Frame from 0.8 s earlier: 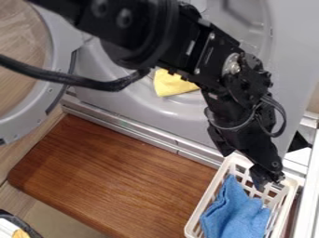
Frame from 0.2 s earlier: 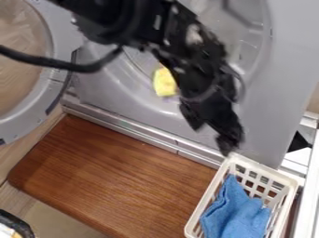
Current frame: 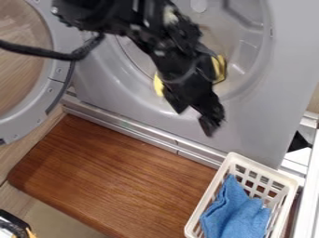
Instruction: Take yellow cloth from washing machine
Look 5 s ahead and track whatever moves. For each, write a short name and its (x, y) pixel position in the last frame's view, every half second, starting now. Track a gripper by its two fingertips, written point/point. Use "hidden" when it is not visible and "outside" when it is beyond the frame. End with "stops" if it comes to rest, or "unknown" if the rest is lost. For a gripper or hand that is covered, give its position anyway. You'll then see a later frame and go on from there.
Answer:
yellow cloth: (188, 77) (188, 77) (188, 77) (188, 75) (184, 76) (167, 91) (129, 120) (112, 146) (123, 165) (142, 175) (154, 188)
black robot gripper: (179, 113)/(209, 136) (172, 84)/(198, 102) (174, 71)/(197, 85) (177, 73)/(191, 84) (178, 78)/(185, 84) (165, 87)/(168, 90) (125, 111)/(129, 115) (107, 139)/(111, 142) (122, 163)/(126, 166) (148, 176)/(153, 180) (146, 171)/(172, 186)

